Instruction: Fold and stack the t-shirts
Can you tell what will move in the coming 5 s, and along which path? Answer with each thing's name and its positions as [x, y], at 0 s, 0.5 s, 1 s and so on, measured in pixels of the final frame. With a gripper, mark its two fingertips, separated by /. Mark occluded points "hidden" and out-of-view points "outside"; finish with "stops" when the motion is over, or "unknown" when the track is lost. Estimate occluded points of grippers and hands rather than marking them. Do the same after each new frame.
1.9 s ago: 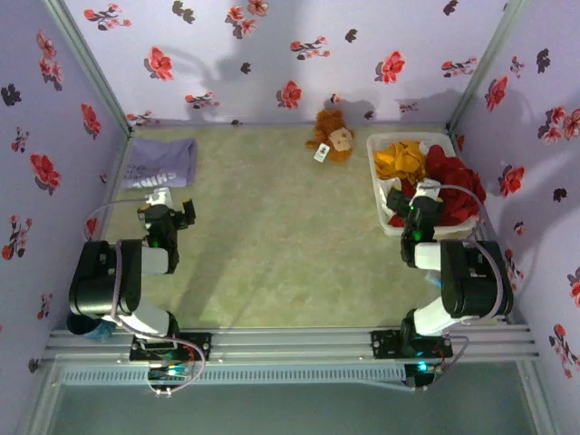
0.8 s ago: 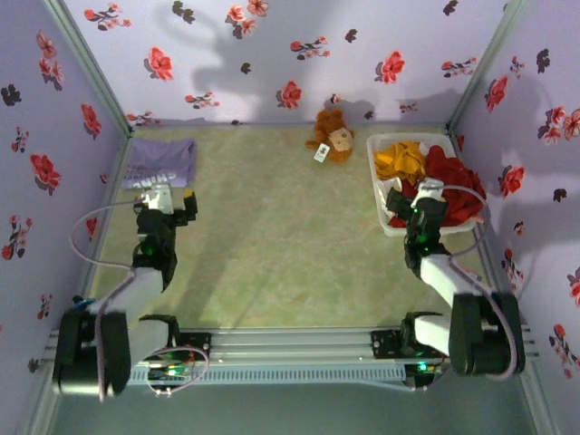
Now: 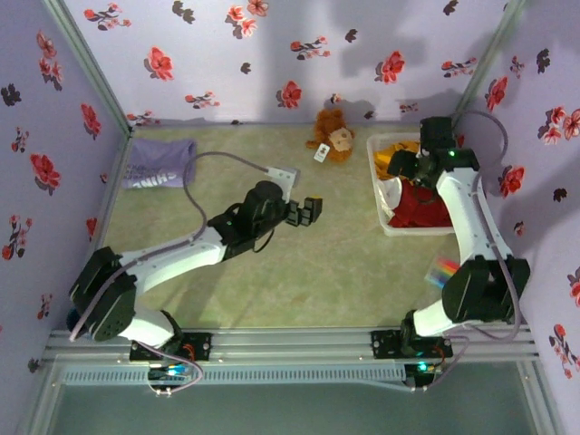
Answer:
yellow t-shirt: [400, 161] [400, 161] [399, 163] [399, 165] [366, 194] [334, 224] [301, 253] [301, 253] [301, 253] [302, 254] [300, 237]
robot's left gripper: [286, 187]/[317, 197] [309, 186]/[338, 196] [315, 181]/[345, 188] [307, 184]/[336, 188] [248, 167]/[275, 160] [183, 185]/[208, 171] [198, 231]/[219, 219] [242, 274]/[259, 269] [260, 281]/[270, 279] [269, 270]/[270, 270] [236, 204]/[236, 204]
robot's right gripper: [397, 169]/[426, 179] [393, 167]/[413, 173] [398, 163]/[399, 163] [403, 130]/[403, 130] [401, 67]/[402, 67] [359, 71]/[360, 71] [336, 205]/[356, 206] [338, 231]/[359, 235] [330, 247]/[351, 253] [329, 249]/[333, 251] [343, 220]/[344, 220]

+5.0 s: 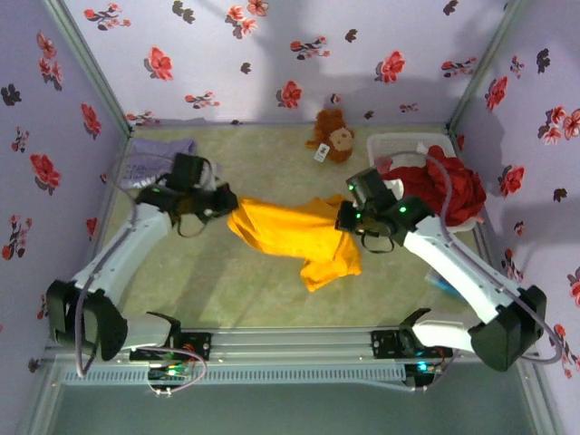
yellow t-shirt: [300, 237] [257, 228] [248, 243] [246, 243] [245, 243] [244, 243] [245, 242] [244, 233] [221, 206] [216, 221] [216, 227]
robot's left gripper: [237, 206]/[238, 206] [183, 198]/[183, 198] [179, 234]/[179, 234] [173, 232]/[186, 220] [161, 214]/[186, 201] [207, 265]/[228, 260] [220, 276]/[224, 275] [194, 198]/[195, 198] [130, 148]/[130, 148] [151, 191]/[152, 190] [210, 222]/[232, 219]
robot's right gripper: [343, 221]/[343, 221] [318, 238]/[331, 242] [324, 244]/[345, 250] [319, 209]/[338, 212] [317, 201]/[331, 202] [326, 200]/[326, 200] [323, 193]/[324, 193] [337, 156]/[338, 157] [395, 110]/[396, 110] [380, 152]/[381, 152] [365, 176]/[369, 177]

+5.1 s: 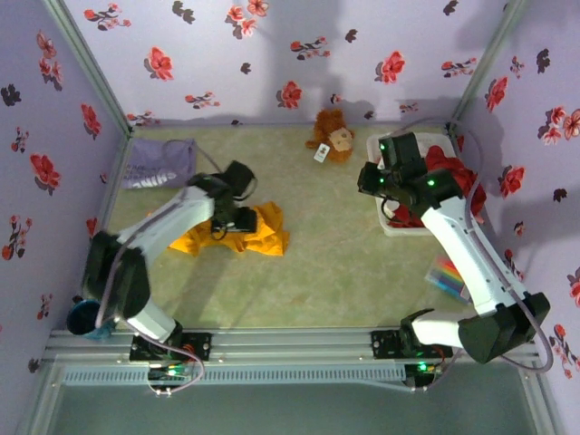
yellow t-shirt: [216, 227] [216, 227] [217, 226] [209, 227] [209, 227] [213, 224] [279, 185] [304, 162] [279, 160] [243, 200] [228, 230]
robot's left gripper: [227, 228]/[248, 228] [260, 220]/[277, 224] [253, 211]/[253, 211] [189, 194]/[190, 194] [184, 196]/[184, 196] [184, 184]/[184, 184] [200, 107]/[200, 106] [253, 66]/[254, 66] [227, 52]/[227, 52] [144, 133]/[144, 133] [154, 192]/[155, 191]
robot's right gripper: [364, 178]/[368, 179] [364, 191]/[369, 193] [357, 201]/[363, 203] [293, 231]/[304, 232] [274, 233]/[287, 234] [292, 225]/[292, 225] [369, 174]/[370, 174] [387, 169]/[387, 170] [374, 178]/[374, 178] [223, 251]/[223, 251] [232, 220]/[250, 220]

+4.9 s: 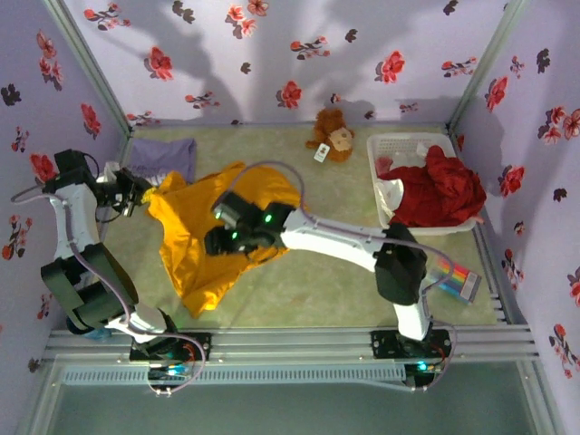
yellow t-shirt: [228, 230] [228, 230] [228, 230] [243, 231] [245, 236] [237, 244] [238, 242] [242, 238] [239, 248] stops
robot's left gripper: [154, 190]/[155, 189] [155, 192]/[155, 191] [155, 192]/[155, 191] [161, 196]/[161, 196] [163, 205]/[163, 205] [166, 212]/[166, 212] [166, 212]/[166, 212] [164, 207]/[164, 206] [165, 210]/[165, 210] [167, 214]/[167, 214] [167, 214]/[167, 214]
robot's right gripper: [212, 248]/[229, 246] [297, 202]/[315, 202] [299, 208]/[309, 208] [316, 197]/[316, 197] [261, 251]/[265, 249] [278, 213]/[295, 212] [294, 219]/[296, 219] [293, 185]/[295, 185] [281, 233]/[302, 233] [282, 237]/[296, 237] [290, 236]/[291, 236]

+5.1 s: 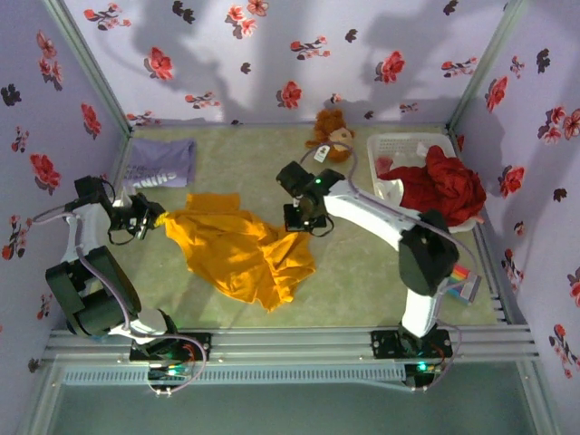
yellow t-shirt: [239, 248] [243, 249] [246, 250] [246, 250] [246, 250] [259, 205] [273, 225] [275, 241] stops
robot's left gripper: [167, 214]/[167, 214] [175, 220]/[175, 220] [175, 221]/[175, 221] [175, 221]/[175, 221] [173, 218]/[173, 218] [159, 139]/[159, 139] [169, 219]/[171, 217] [177, 238]/[187, 227] [217, 219]/[229, 217] [239, 213]/[249, 214] [241, 211]/[250, 212]
robot's right gripper: [298, 228]/[298, 228] [330, 254]/[338, 255] [341, 264]/[352, 265] [332, 280]/[344, 278] [341, 274]/[342, 273] [372, 172]/[372, 172] [394, 264]/[395, 264] [391, 284]/[392, 284] stops

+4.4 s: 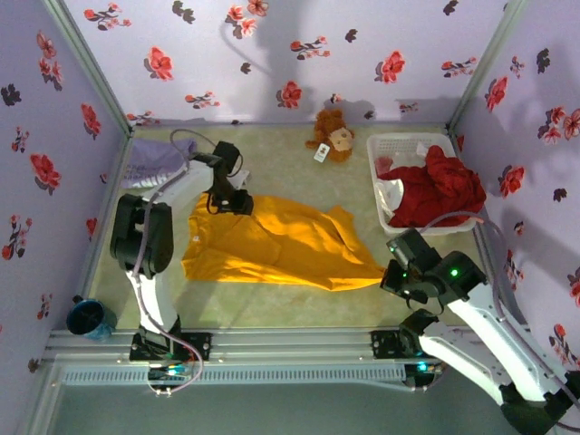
yellow t-shirt: [275, 241] [275, 241] [275, 241] [275, 241] [275, 241] [275, 240] [275, 240] [274, 239] [271, 235] [266, 229] [271, 235]
robot's left gripper: [237, 213]/[248, 214] [241, 211]/[250, 212] [243, 216]/[250, 217] [244, 216]/[245, 216] [238, 193]/[243, 193] [240, 214]/[249, 214] [243, 216]/[252, 217] [246, 218]/[247, 218] [227, 189]/[227, 189] [204, 155]/[205, 155] [215, 231]/[226, 228]
robot's right gripper: [391, 283]/[391, 284] [391, 284]/[391, 284] [390, 284]/[391, 284] [390, 283]/[391, 283] [386, 272]/[387, 273] [387, 272]/[387, 272] [388, 275]/[388, 275] [388, 275]/[388, 275] [380, 250]/[381, 251] [378, 205]/[378, 205] [378, 241]/[379, 241]

